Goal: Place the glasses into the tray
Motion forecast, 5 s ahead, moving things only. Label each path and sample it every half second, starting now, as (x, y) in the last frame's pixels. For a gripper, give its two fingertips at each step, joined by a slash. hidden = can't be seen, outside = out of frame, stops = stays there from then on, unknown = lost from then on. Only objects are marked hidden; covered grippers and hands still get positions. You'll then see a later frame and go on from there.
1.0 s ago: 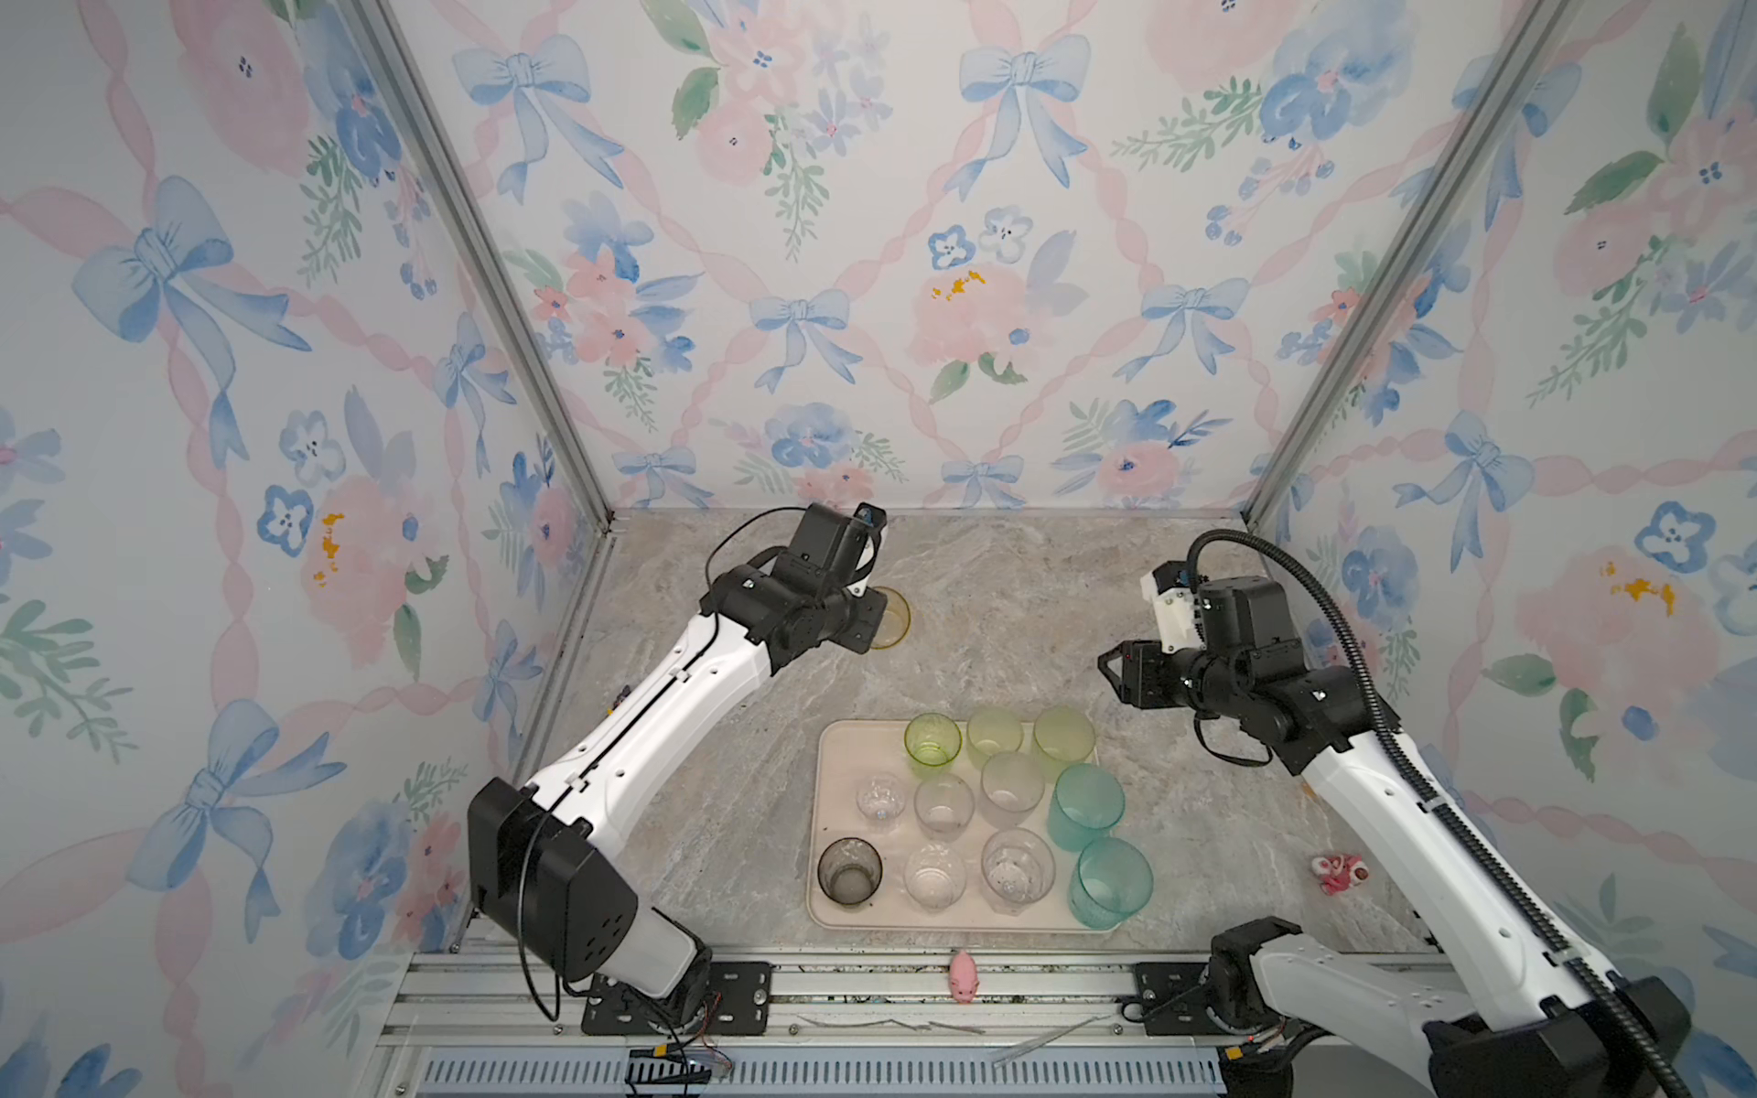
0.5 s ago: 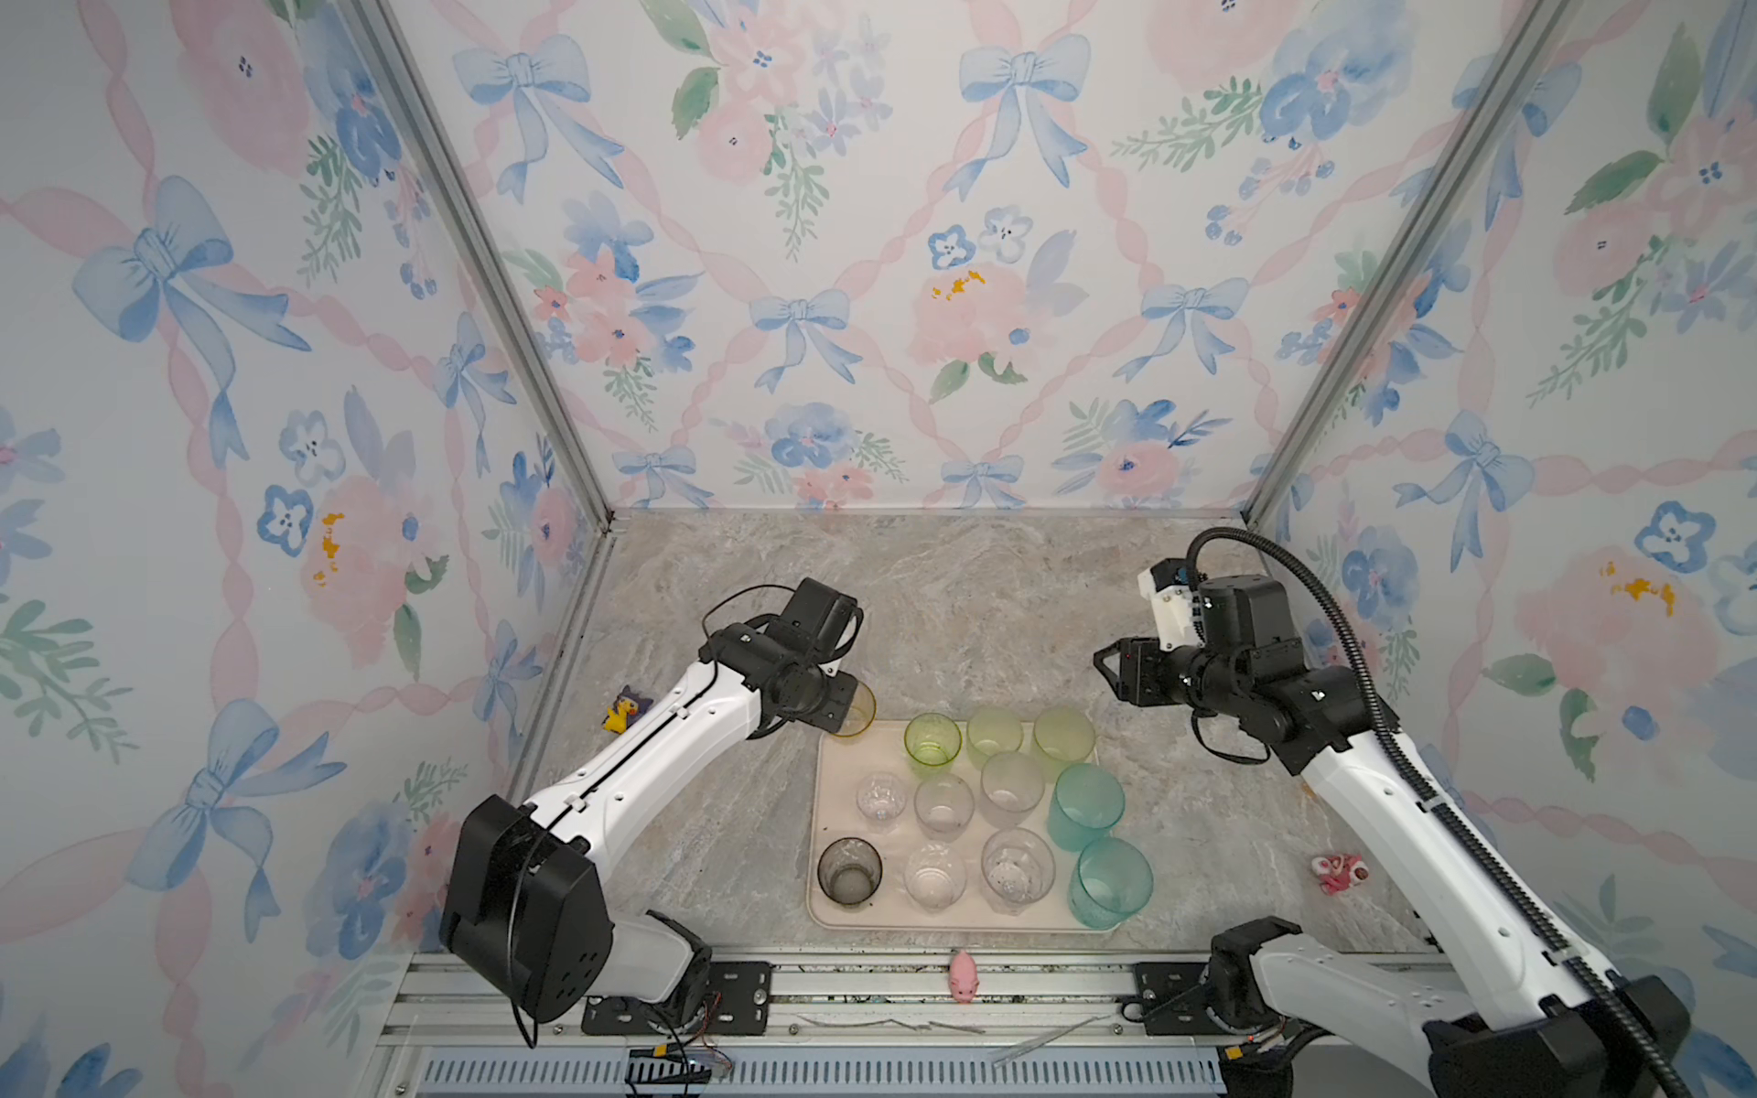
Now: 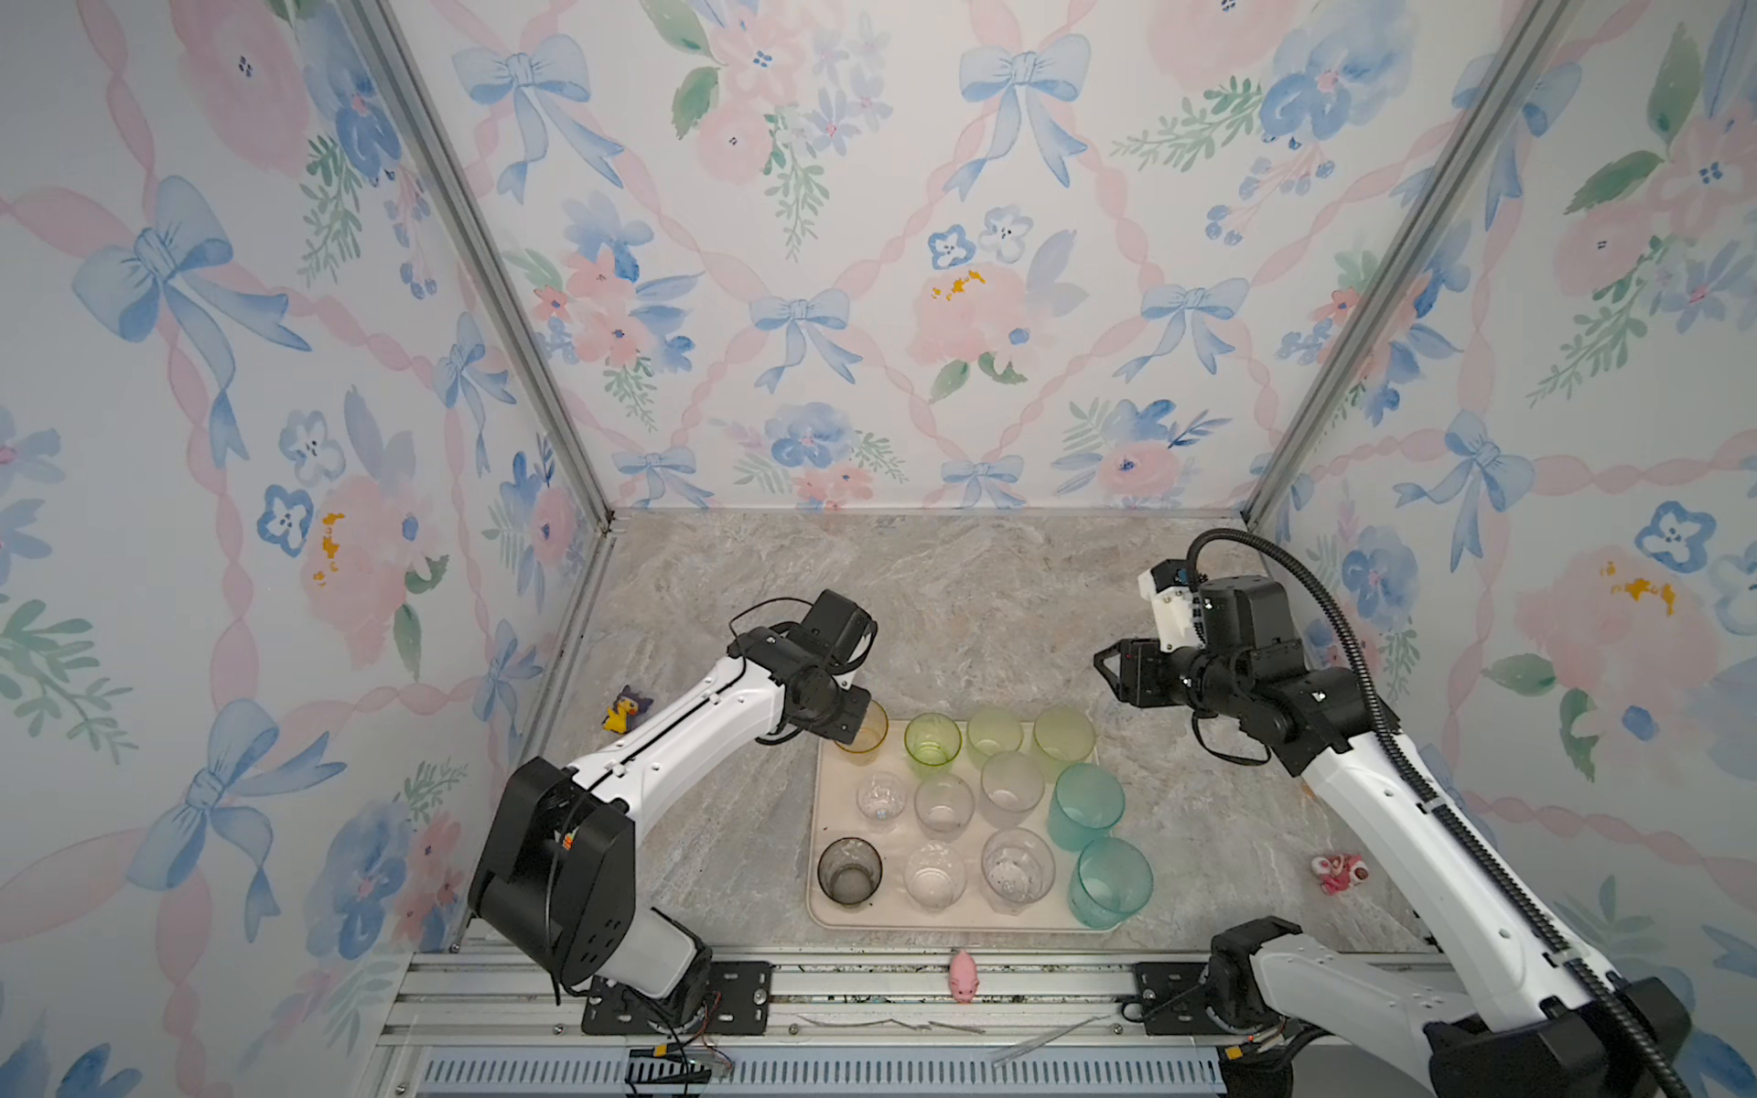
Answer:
robot's left gripper: (838, 718)/(840, 719) (844, 723)/(845, 724) (841, 724)/(846, 726) (832, 719)/(851, 726) (783, 660)/(809, 664) (697, 644)/(765, 638) (673, 677)/(742, 668) (677, 692)/(746, 689) (681, 679)/(751, 678) stops
robot's right gripper: (1097, 660)/(1130, 659) (1100, 660)/(1134, 659) (1100, 660)/(1134, 660) (1101, 664)/(1134, 663) (1103, 662)/(1140, 662) (1121, 661)/(1163, 662) (1140, 662)/(1183, 665) (1149, 662)/(1193, 668) (1157, 677)/(1206, 684) (1158, 681)/(1207, 685) (1152, 665)/(1199, 669)

